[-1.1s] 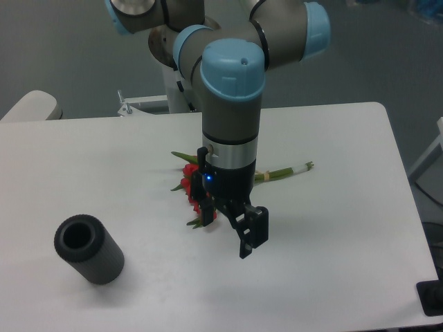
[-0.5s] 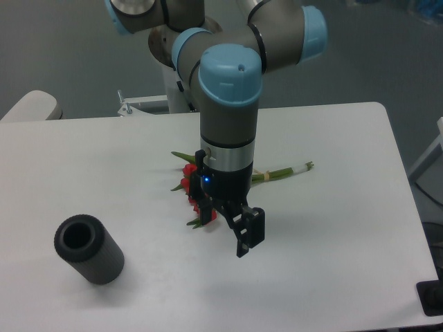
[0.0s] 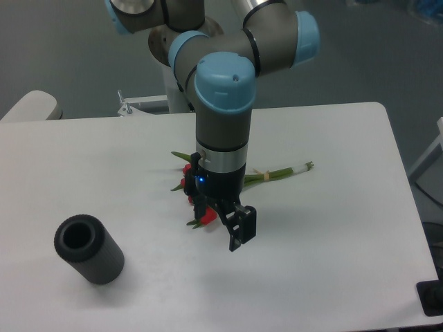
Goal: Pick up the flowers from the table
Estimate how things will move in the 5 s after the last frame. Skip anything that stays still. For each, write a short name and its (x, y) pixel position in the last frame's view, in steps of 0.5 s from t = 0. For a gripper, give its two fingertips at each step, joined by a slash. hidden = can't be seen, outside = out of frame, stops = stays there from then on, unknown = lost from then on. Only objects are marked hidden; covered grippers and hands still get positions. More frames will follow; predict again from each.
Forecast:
bouquet of red tulips: (227, 185) (227, 185) (227, 185) (227, 185) (227, 185) (227, 185) (227, 185) (228, 189) (230, 198) (218, 220) (199, 236)
gripper: (233, 247)/(201, 218) (229, 236)/(199, 207) (248, 226)/(225, 193) (260, 216)/(241, 182) (252, 195)/(235, 163) (248, 196)/(232, 166) (243, 193)/(228, 165) (240, 195)/(231, 177) (242, 195)/(238, 187) (234, 223)/(229, 214) (200, 251)/(191, 242)

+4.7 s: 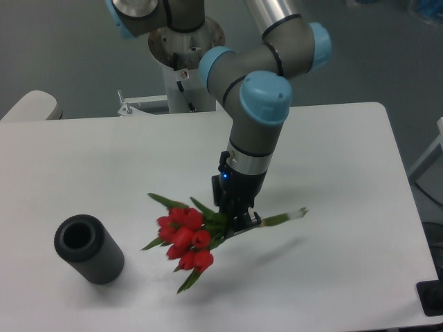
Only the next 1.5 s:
bouquet of red tulips: (208, 234) (193, 238) (178, 243) (163, 247)
gripper: (230, 237)/(224, 228) (184, 251)/(174, 241) (186, 250)/(175, 240) (188, 251)/(176, 241)

